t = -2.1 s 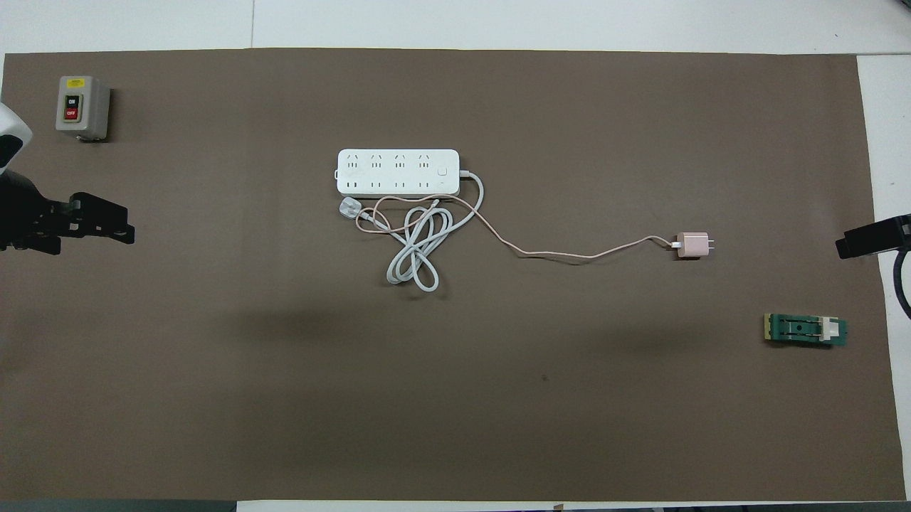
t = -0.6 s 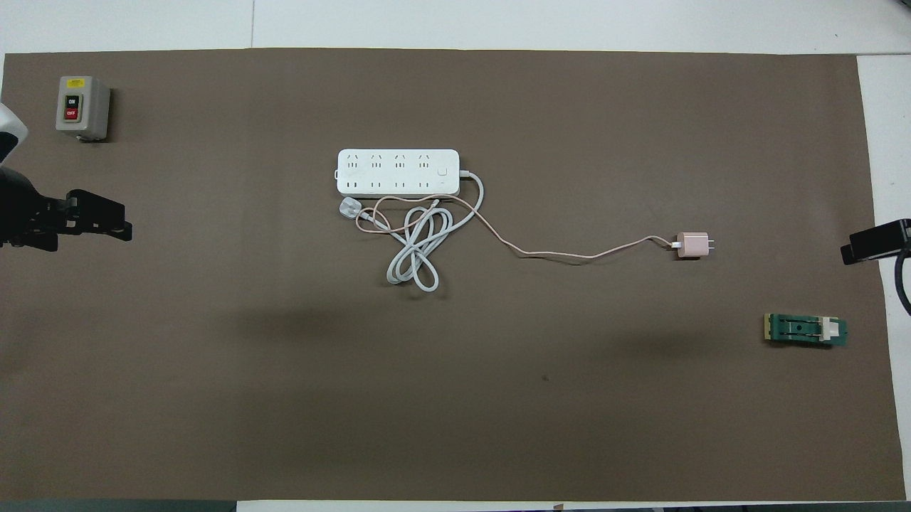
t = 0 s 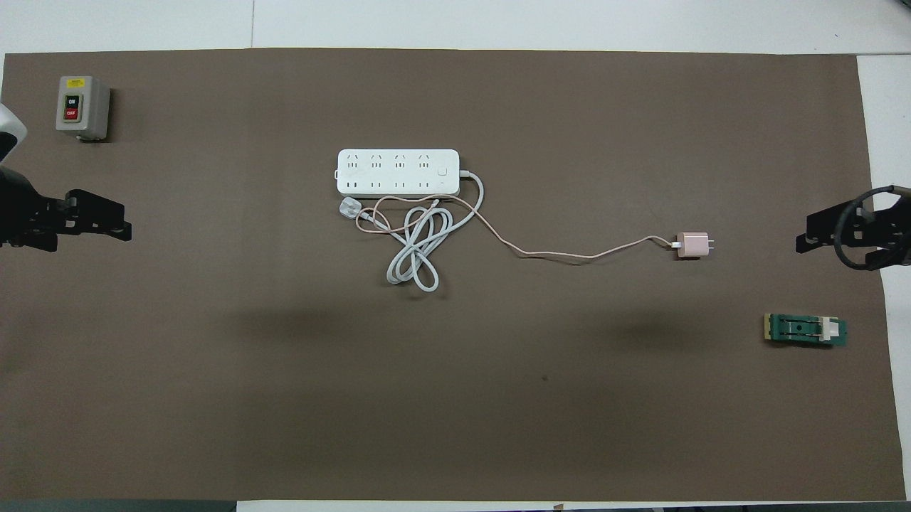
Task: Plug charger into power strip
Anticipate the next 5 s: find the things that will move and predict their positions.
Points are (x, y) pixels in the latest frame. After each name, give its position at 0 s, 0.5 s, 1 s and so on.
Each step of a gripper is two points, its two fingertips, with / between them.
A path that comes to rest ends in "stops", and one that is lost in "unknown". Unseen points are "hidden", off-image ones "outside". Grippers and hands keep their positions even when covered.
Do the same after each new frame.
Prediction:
pink charger: (693, 245) (693, 245) (693, 245) (693, 245) (693, 245) (692, 244) (687, 238) (667, 226) (591, 192) (490, 190) (429, 199)
robot's left gripper: (122, 232)/(52, 243) (122, 232)/(52, 243) (120, 232)/(50, 244) (121, 231)/(51, 242) (123, 223)/(53, 234) (129, 228)/(60, 238) (132, 232)/(64, 238) (170, 218)/(121, 234) (190, 168)/(178, 206) (214, 163)/(225, 196) (293, 174)/(306, 197)
robot's right gripper: (823, 260)/(767, 228) (744, 257)/(713, 207) (703, 256)/(687, 208) (708, 254)/(695, 206) (705, 260)/(691, 213) (697, 259)/(687, 222) (691, 250)/(685, 226) (655, 223)/(648, 199) (578, 192)/(571, 164) (496, 205)/(490, 176) (419, 216)/(415, 185)

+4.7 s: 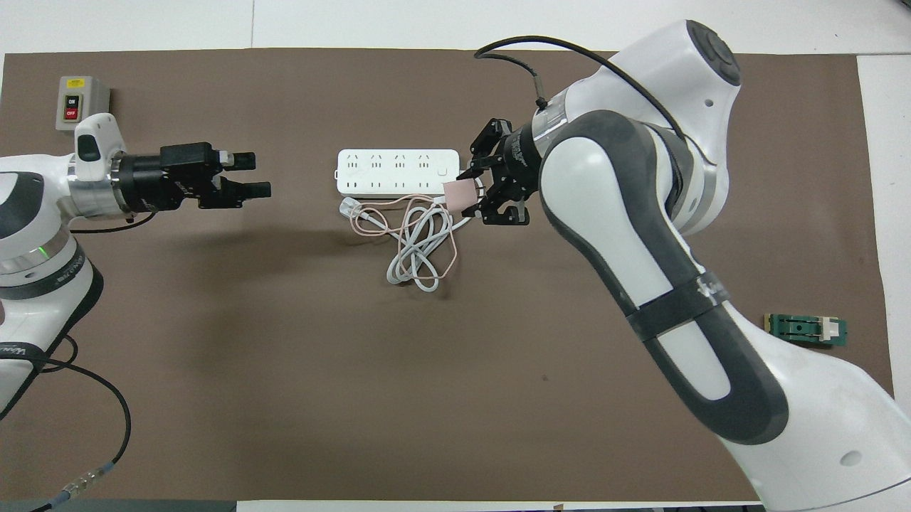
pink charger: (461, 195) (404, 201) (392, 205) (391, 205) (391, 204) (390, 199) (379, 183) (340, 185) (293, 185) (311, 172) hidden
robot's left gripper: (238, 157)/(253, 186) (327, 190)/(339, 208) (350, 210)/(365, 222) (383, 213)/(396, 225) (388, 208)/(396, 219) (392, 206)/(396, 211) (384, 190)/(388, 197) (340, 185)/(341, 191) (298, 195)/(290, 193) (309, 184)/(299, 172) (325, 172)/(320, 154)
robot's right gripper: (462, 211)/(457, 181) (405, 218)/(402, 187) (401, 220)/(398, 189) (401, 220)/(398, 189) (402, 220)/(398, 189) (402, 218)/(399, 187) (408, 228)/(403, 168) (468, 194)/(467, 131) (606, 169)/(584, 104) (750, 151)/(692, 117) (846, 132)/(769, 133)

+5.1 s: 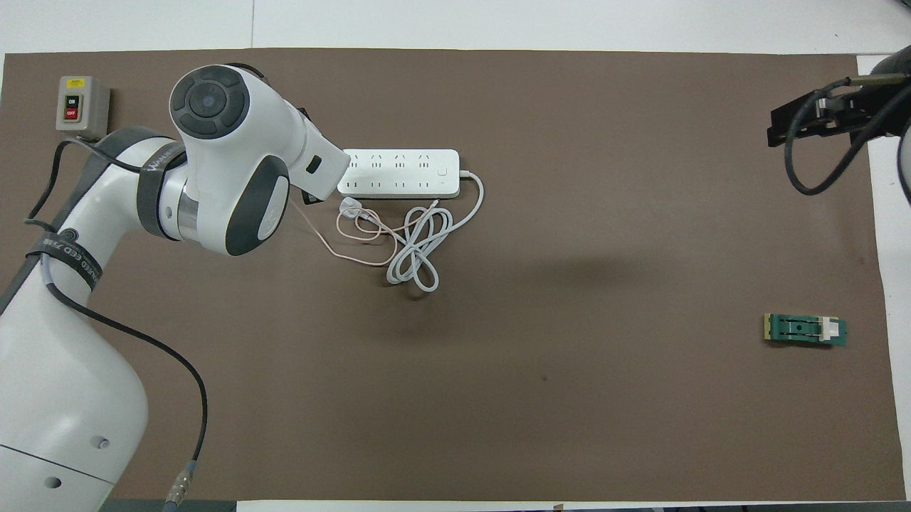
robot's left gripper: (325, 172)/(320, 154) (321, 177)/(319, 160) (338, 176)/(336, 158) (343, 182)/(342, 165) (341, 189)/(340, 172) (343, 190)/(341, 173) (343, 189)/(342, 172) (343, 187)/(342, 171) (344, 188)/(344, 172) (352, 194)/(350, 170) (315, 185)/(306, 129)
robot's right gripper: (855, 134)/(777, 136) outside/(839, 207) outside/(835, 233) stops

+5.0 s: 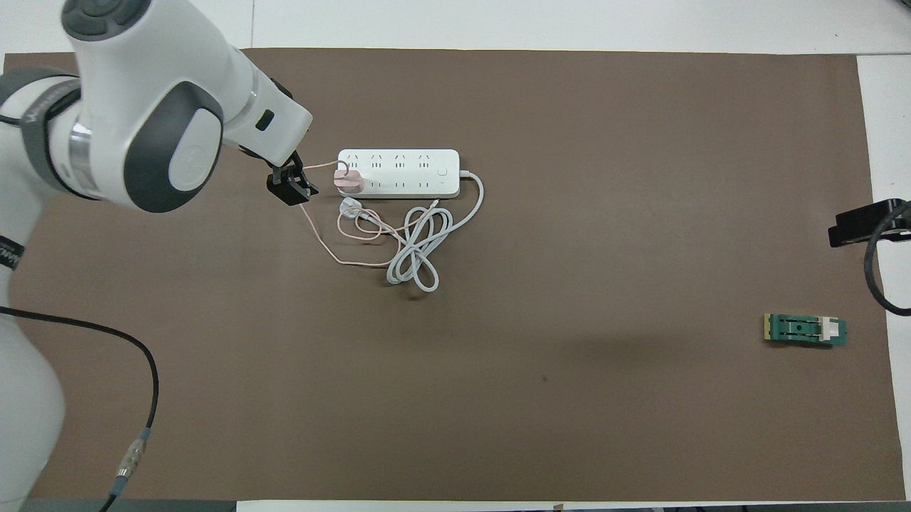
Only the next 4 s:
robot's left gripper: (316, 184)/(308, 129) (235, 226)/(199, 173) (137, 242)/(69, 227) (125, 253)/(52, 249) (127, 257)/(51, 257) (115, 251)/(38, 252) (111, 246)/(35, 249) (115, 246)/(40, 248) (115, 239)/(40, 241)

